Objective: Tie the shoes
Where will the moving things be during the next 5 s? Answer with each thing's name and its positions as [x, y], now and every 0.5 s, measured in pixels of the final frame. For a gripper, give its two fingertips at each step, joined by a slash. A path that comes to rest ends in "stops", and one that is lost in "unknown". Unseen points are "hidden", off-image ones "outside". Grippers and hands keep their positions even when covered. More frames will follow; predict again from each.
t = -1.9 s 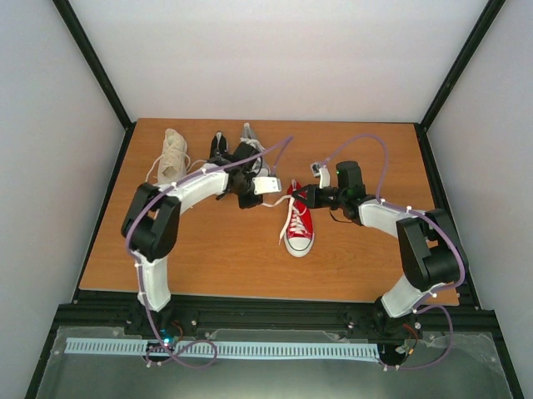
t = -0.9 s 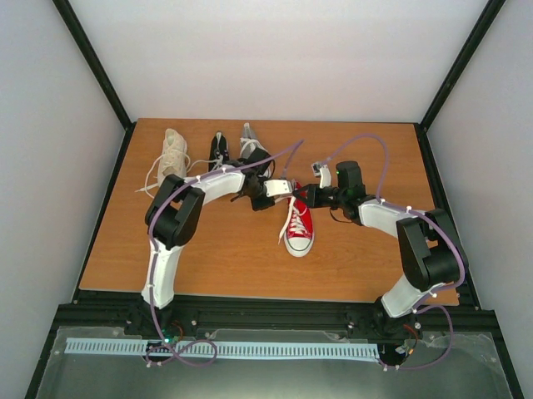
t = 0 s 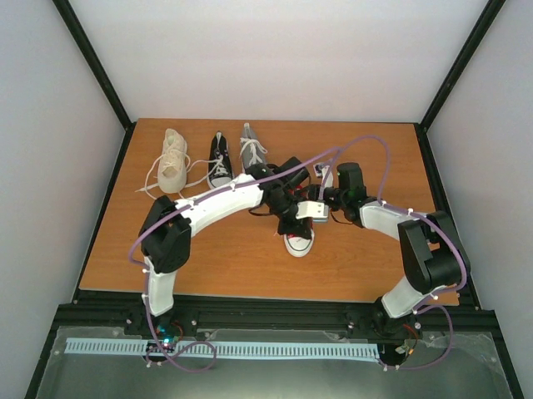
robot's left gripper: [310, 238]/[310, 238] [315, 234]/[316, 241] [309, 226]/[310, 242] [239, 204]/[238, 231] [275, 204]/[275, 223] [289, 208]/[290, 218] [294, 211]/[294, 212] [294, 210]/[294, 212] [294, 208]/[295, 212] [296, 205]/[297, 209] [296, 205]/[296, 205]
robot's right gripper: [295, 194]/[296, 194] [296, 193]/[296, 193] [296, 193]/[296, 193] [293, 191]/[294, 191] [291, 197]/[291, 197] [290, 196]/[290, 196] [289, 197]/[291, 197] [297, 199]/[303, 198] [298, 206]/[300, 206] stops

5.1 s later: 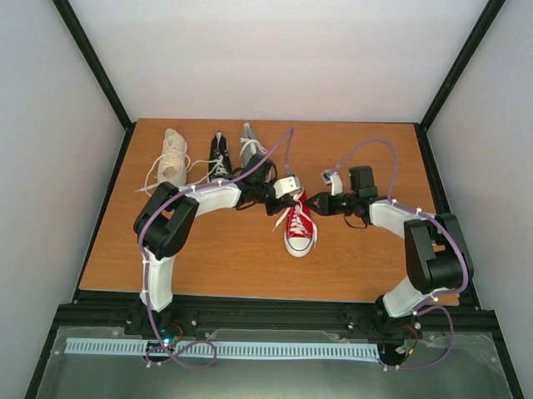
robot's left gripper: [296, 204]/[296, 205] [297, 204]/[297, 205] [296, 204]/[296, 205] [296, 204]/[296, 205] [294, 200]/[296, 207] [299, 184]/[305, 195] [290, 192]/[299, 198] [295, 197]/[295, 197] [286, 204]/[286, 204] [281, 203]/[281, 203] [281, 203]/[281, 203]
robot's right gripper: [305, 203]/[308, 203] [300, 203]/[301, 203] [296, 205]/[298, 205] [298, 205]/[298, 205] [300, 203]/[300, 203] [299, 205]/[300, 205] [294, 207]/[294, 207] [296, 206]/[297, 206] [309, 212]/[309, 212] [322, 218]/[323, 218] [307, 208]/[316, 209]

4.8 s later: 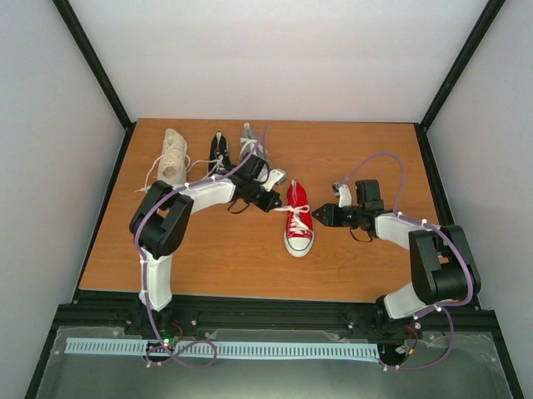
robot's left gripper: [280, 204]/[280, 204] [281, 203]/[281, 203] [279, 202]/[279, 202] [282, 189]/[282, 189] [283, 188]/[283, 188] [276, 178]/[285, 192] [285, 212]/[283, 228] [287, 207]/[286, 218] [287, 203]/[286, 213] [284, 213]/[284, 213] [272, 224]/[272, 224]
robot's right gripper: [313, 214]/[319, 214] [300, 210]/[308, 211] [309, 216]/[309, 216] [310, 223]/[311, 223] [312, 225]/[312, 225] [310, 221]/[312, 221] [309, 220]/[313, 221] [308, 220]/[314, 221] [309, 220]/[314, 221] [306, 220]/[316, 221] [306, 213]/[316, 213]

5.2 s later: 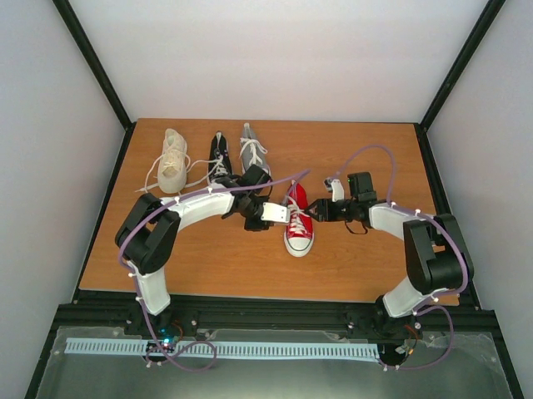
robot's left gripper: [272, 224]/[272, 225] [269, 225]/[267, 236] [276, 191]/[275, 209] [284, 193]/[283, 210] [286, 199]/[286, 200] [279, 193]/[279, 194] [278, 192]/[278, 193] [271, 210]/[271, 210] [268, 214]/[268, 214] [269, 213]/[269, 213] [264, 213]/[260, 234]
robot's right gripper: [305, 211]/[315, 211] [306, 206]/[318, 203] [302, 212]/[313, 206] [302, 216]/[310, 211] [302, 213]/[302, 213] [304, 222]/[304, 222] [305, 228]/[306, 228] [312, 214]/[312, 214] [316, 216]/[316, 216] [315, 219]/[316, 219] [317, 208]/[333, 207]

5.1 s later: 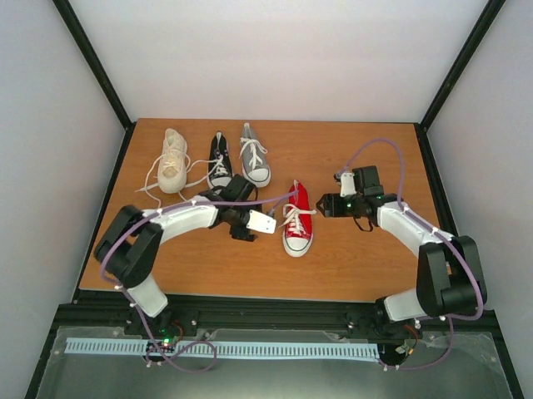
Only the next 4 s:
red sneaker with white laces: [297, 221] [297, 221] [306, 211] [321, 184] [310, 165] [298, 160] stops
robot's left gripper: [261, 215]/[256, 237] [222, 200]/[226, 231] [189, 196]/[204, 225] [200, 206]/[219, 230] [197, 204]/[217, 227] [197, 205]/[217, 227] [195, 202]/[216, 225] [141, 196]/[172, 202] [134, 198]/[166, 196]
robot's right gripper: [317, 206]/[334, 205] [285, 191]/[309, 189] [304, 196]/[305, 196] [316, 160]/[317, 160] [296, 143]/[297, 143] [289, 141]/[290, 141] [284, 142]/[307, 142] [347, 163]/[377, 168] [365, 201]/[395, 211]

